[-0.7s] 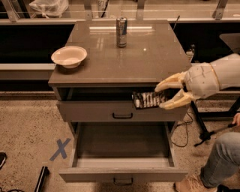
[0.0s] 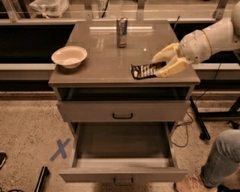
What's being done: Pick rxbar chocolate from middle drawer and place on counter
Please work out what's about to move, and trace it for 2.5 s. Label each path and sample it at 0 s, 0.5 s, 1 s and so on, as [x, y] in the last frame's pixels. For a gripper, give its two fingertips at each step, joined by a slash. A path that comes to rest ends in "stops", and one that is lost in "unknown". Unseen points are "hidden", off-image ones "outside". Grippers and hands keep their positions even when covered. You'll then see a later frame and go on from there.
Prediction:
black rxbar chocolate bar: [149, 71] [146, 60] [146, 58] [147, 61] [148, 64] [148, 64]
robot gripper: [155, 74]/[152, 61] [150, 63]/[150, 52] [150, 61]/[150, 52] [151, 65]/[152, 52] [152, 71]/[155, 45] [159, 73]/[159, 40]

